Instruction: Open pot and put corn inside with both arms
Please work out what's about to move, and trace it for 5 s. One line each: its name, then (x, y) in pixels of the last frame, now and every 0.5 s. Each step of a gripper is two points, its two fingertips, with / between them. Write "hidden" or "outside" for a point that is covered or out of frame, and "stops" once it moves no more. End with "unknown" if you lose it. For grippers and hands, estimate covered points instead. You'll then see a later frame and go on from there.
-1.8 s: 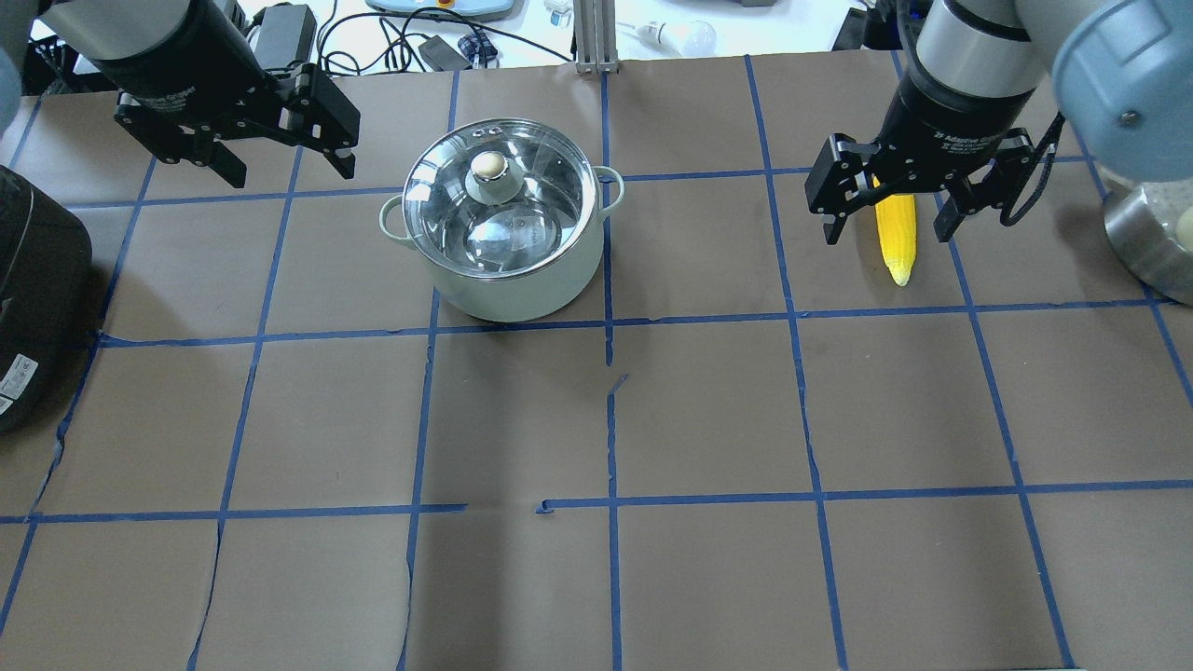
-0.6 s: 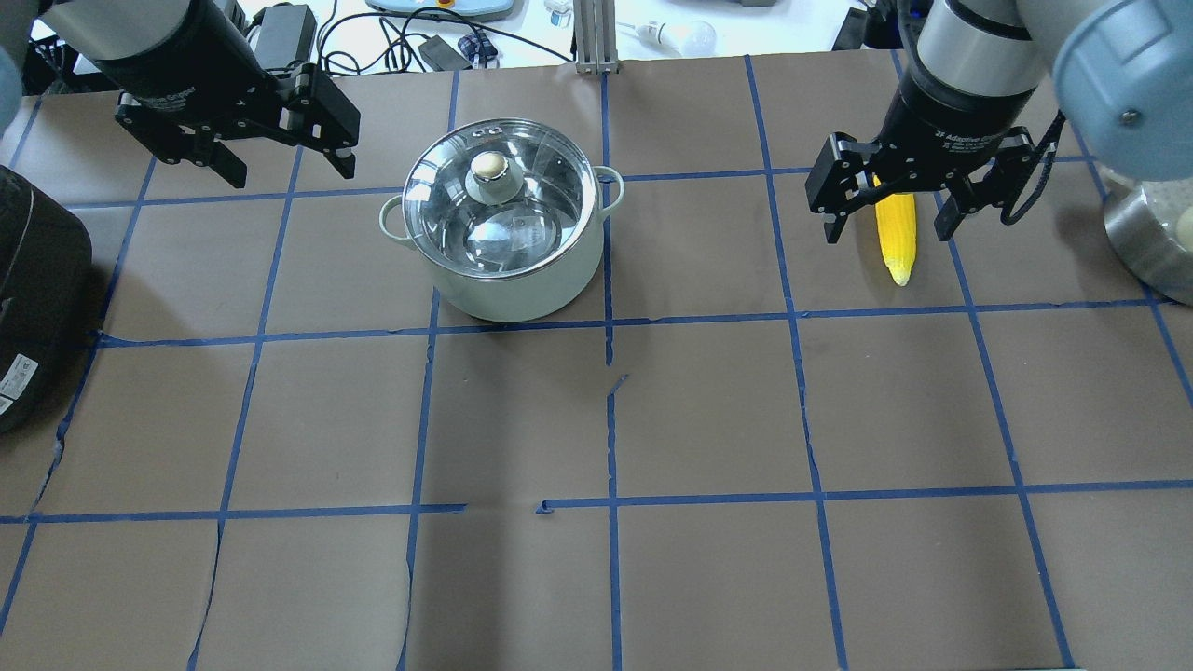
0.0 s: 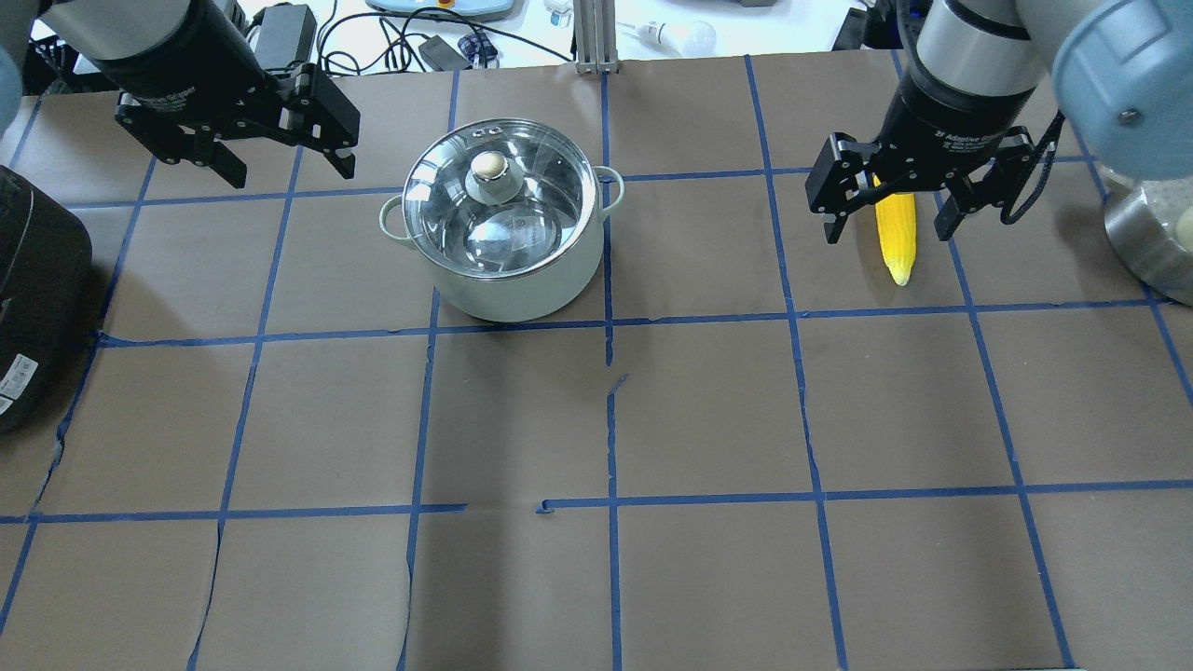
robot's left gripper: (250, 181)/(349, 170) (250, 181)/(349, 170) (249, 180)/(347, 169) (248, 179)/(347, 168) (247, 178)/(346, 168) (250, 177)/(349, 166) (325, 152)/(414, 132) (407, 122)/(488, 106) (445, 136)/(517, 124) (462, 154)/(529, 147) (464, 169)/(527, 163)
robot's right gripper: (834, 235)/(935, 233) (834, 239)/(935, 236) (833, 240)/(934, 237) (835, 240)/(936, 237) (837, 242)/(938, 239) (837, 239)/(938, 236) (875, 202)/(967, 210) (874, 177)/(952, 191) (873, 182)/(942, 196) (880, 195)/(944, 209) (872, 195)/(933, 210)

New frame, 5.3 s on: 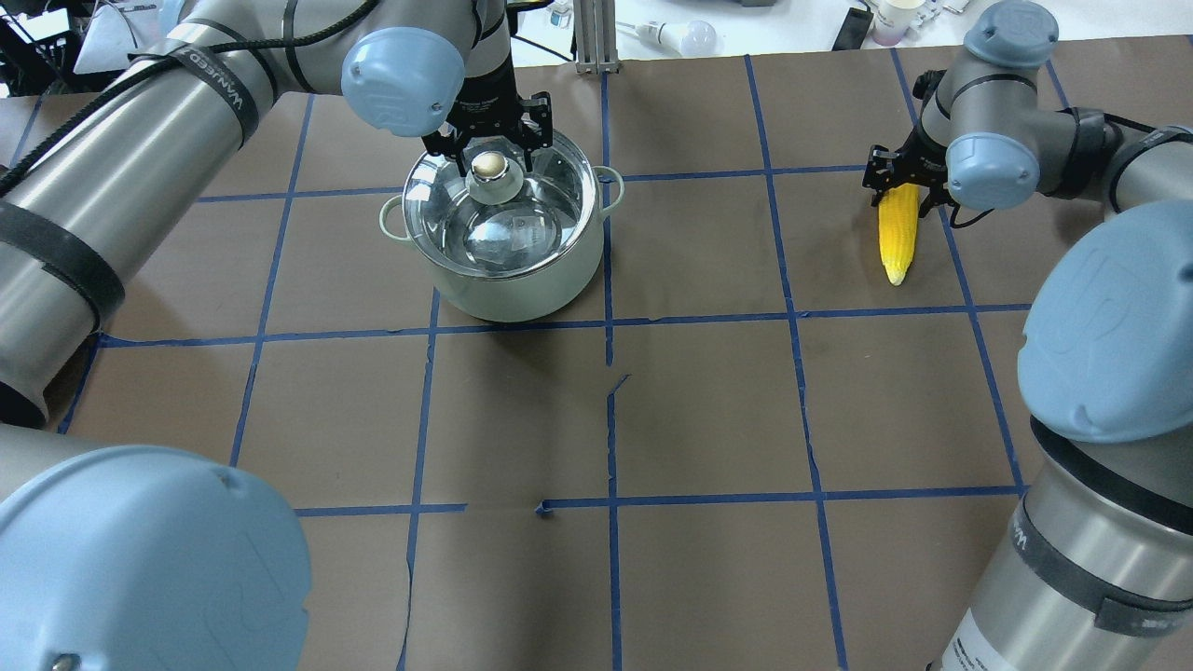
glass pot lid: (500, 196) (500, 196) (499, 195) (494, 189) (434, 173) (349, 159) (282, 167) (250, 184) (239, 203) (235, 235) (246, 293)
yellow corn cob: (898, 226) (897, 218) (872, 175) (835, 168) (754, 158) (645, 150) (556, 159) (520, 178) (514, 203) (512, 218) (516, 218)
robot's left gripper: (466, 172)/(526, 166) (469, 175)/(519, 170) (474, 174)/(512, 170) (458, 156)/(498, 152) (399, 145)/(439, 141) (310, 129)/(353, 128) (240, 137)/(285, 136) (203, 155)/(247, 154) (190, 170)/(234, 169) (190, 201)/(231, 201) (217, 274)/(254, 274)
robot's right gripper: (879, 199)/(922, 209) (891, 182)/(921, 189) (853, 145)/(885, 149) (788, 134)/(815, 138) (727, 125)/(754, 129) (638, 114)/(665, 120) (536, 118)/(564, 124) (498, 146)/(524, 151) (479, 145)/(534, 155) (500, 141)/(575, 149) (638, 142)/(720, 143)

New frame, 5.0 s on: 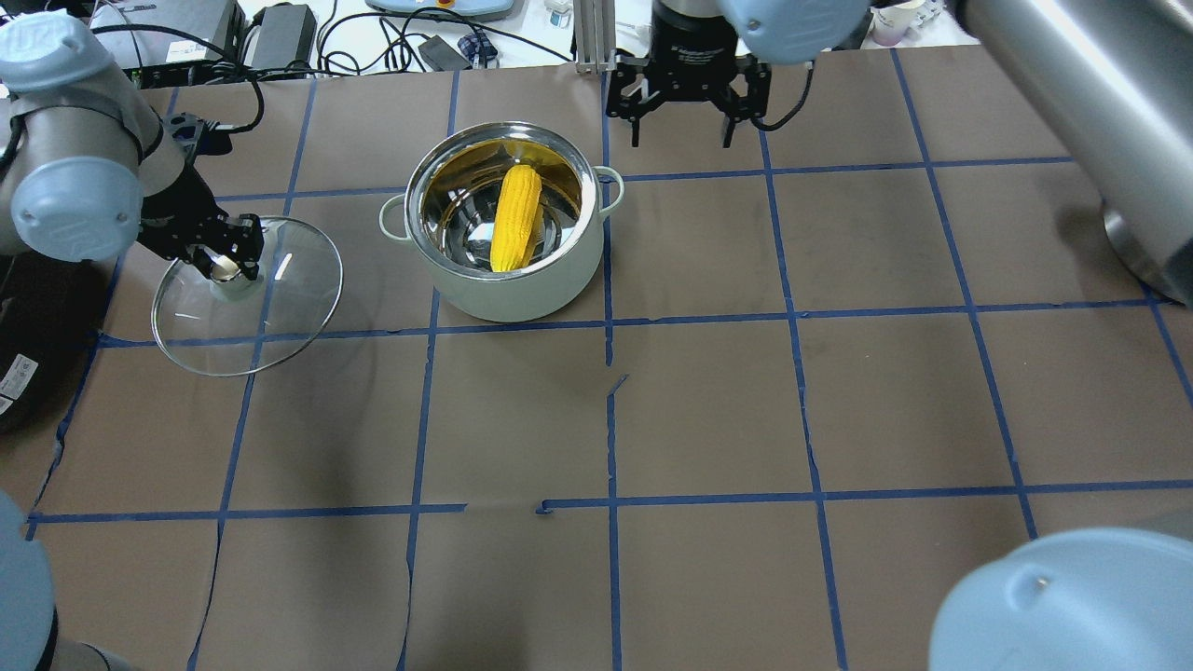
glass pot lid: (246, 295) (269, 310) stops
robot's left gripper: (218, 275)/(255, 275) (243, 295)/(278, 294) (245, 301)/(279, 300) (239, 303)/(273, 302) (217, 288)/(274, 287) (169, 233)/(244, 232) (189, 181)/(278, 182) (214, 210)/(309, 208) (229, 216)/(324, 216) stops
robot's right gripper: (643, 142)/(725, 143) (772, 172)/(863, 174) (823, 228)/(918, 228) (826, 240)/(922, 240) (829, 242)/(926, 247) (837, 238)/(935, 241) (836, 230)/(934, 234) stops

